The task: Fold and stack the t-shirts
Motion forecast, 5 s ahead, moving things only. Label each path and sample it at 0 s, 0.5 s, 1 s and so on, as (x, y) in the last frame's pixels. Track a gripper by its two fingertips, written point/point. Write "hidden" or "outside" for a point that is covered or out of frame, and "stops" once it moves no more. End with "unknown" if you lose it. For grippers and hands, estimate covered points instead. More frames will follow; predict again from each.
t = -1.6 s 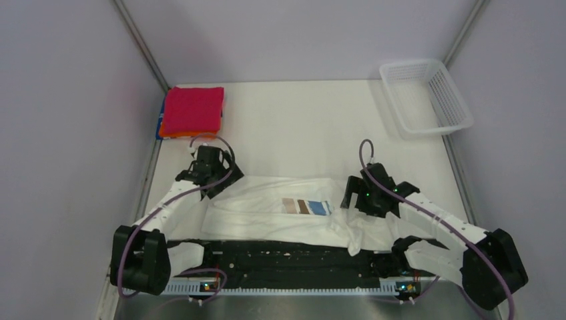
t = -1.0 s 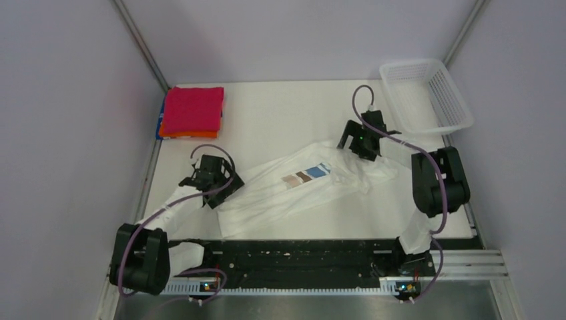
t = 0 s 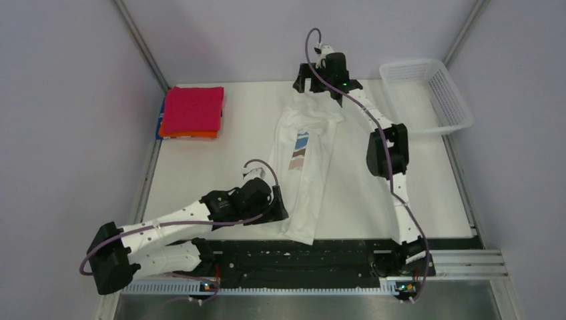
white t-shirt with striped print: (302, 167) (301, 168) (300, 168) (316, 161) (317, 161) (316, 161) (315, 163) (313, 169) (312, 164) (311, 150) (311, 141)
robot's left gripper: (263, 219)/(287, 215) (252, 198)/(275, 190) (248, 216)/(270, 209) (262, 223)/(280, 219) (285, 228)/(300, 227) (290, 231)/(290, 231) (292, 233)/(292, 233) (287, 240)/(287, 240) (290, 219)/(290, 219) (293, 172)/(293, 172) (283, 146)/(283, 146)
robot's right gripper: (292, 87)/(311, 85) (295, 151)/(316, 149) (297, 179)/(319, 177) (317, 163)/(339, 163) (342, 191)/(366, 196) (342, 218)/(361, 221) (341, 231)/(351, 233) (347, 235)/(347, 235) (340, 221)/(340, 221) (339, 176)/(339, 176) (338, 145)/(338, 145)

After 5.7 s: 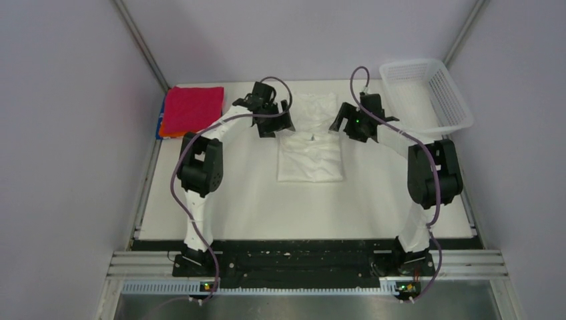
white t-shirt with striped print: (310, 139) (310, 139) (310, 136) (309, 129) (309, 129) (309, 129) (309, 129) (309, 129) (307, 138) (305, 147) (304, 156)
robot's left gripper: (275, 136)/(293, 130) (258, 158)/(279, 150) (248, 184)/(269, 174) (249, 183)/(270, 173) (269, 175)/(283, 169) (283, 168)/(283, 168) (283, 168)/(283, 168) (278, 171)/(278, 171) (274, 178)/(274, 178) (274, 181)/(274, 181) (268, 204)/(268, 204)
robot's right gripper: (331, 129)/(349, 136) (307, 145)/(328, 147) (292, 142)/(312, 144) (304, 109)/(325, 114) (322, 143)/(343, 148) (286, 132)/(303, 134) (270, 118)/(284, 122) (296, 114)/(312, 121) (325, 152)/(344, 158) (330, 173)/(332, 174) (332, 197)/(332, 197)

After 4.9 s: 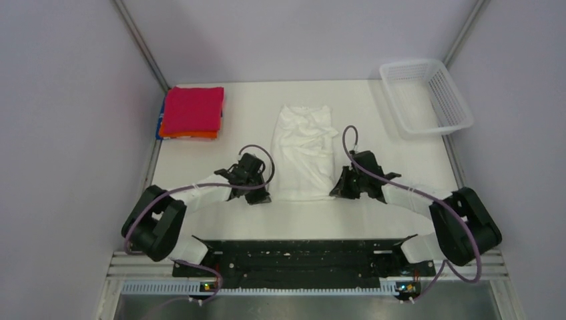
white t-shirt with striped print: (303, 155) (305, 163) (305, 156) (307, 151) (305, 147) (303, 146) (303, 146) (305, 155) (306, 168) (307, 174) (307, 175)
robot's left gripper: (269, 200)/(269, 200) (262, 188)/(262, 188) (266, 144)/(266, 144) (272, 124)/(272, 124) (273, 121)/(273, 121) (262, 120)/(280, 114) (276, 120)/(293, 113) (281, 126)/(297, 118) (271, 157)/(289, 149) (280, 154)/(301, 149) (283, 189)/(303, 184)
robot's right gripper: (332, 193)/(332, 193) (332, 191)/(332, 191) (342, 158)/(342, 158) (343, 138)/(343, 139) (337, 133)/(338, 133) (336, 118)/(354, 128) (316, 117)/(332, 125) (312, 119)/(327, 128) (310, 142)/(327, 150) (324, 139)/(342, 146) (321, 181)/(336, 191)

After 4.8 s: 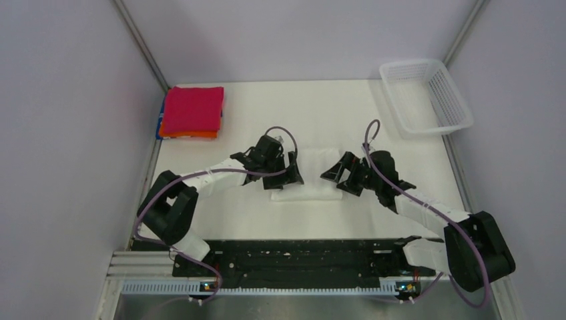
white t-shirt with striped print: (307, 174) (307, 177) (307, 177) (307, 177) (308, 175) (288, 163) (243, 123) (221, 105) (211, 96) (198, 98) (189, 108)
robot's left gripper: (283, 187)/(303, 182) (282, 192)/(301, 187) (271, 163)/(294, 158) (269, 177)/(292, 173) (286, 174)/(299, 172) (275, 155)/(275, 155) (231, 116)/(231, 116) (213, 97)/(213, 97) (204, 83)/(204, 83) (188, 86)/(188, 86) (159, 92)/(183, 91)
robot's right gripper: (321, 175)/(336, 184) (323, 183)/(338, 194) (336, 149)/(354, 157) (347, 154)/(368, 163) (348, 156)/(369, 164) (353, 155)/(374, 164) (355, 156)/(377, 166) (358, 158)/(380, 168) (358, 159)/(380, 168) (358, 161)/(380, 171) (360, 162)/(383, 172)

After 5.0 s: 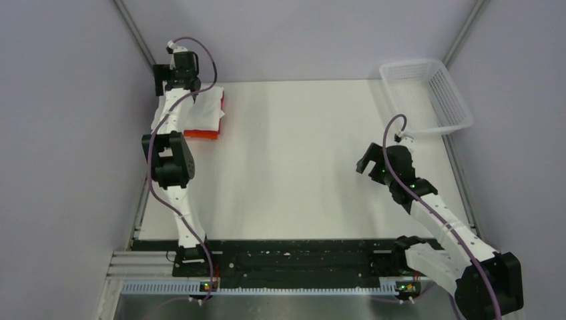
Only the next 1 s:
robot's left gripper: (157, 91)/(180, 90) (156, 91)/(180, 82) (203, 165)/(224, 153)

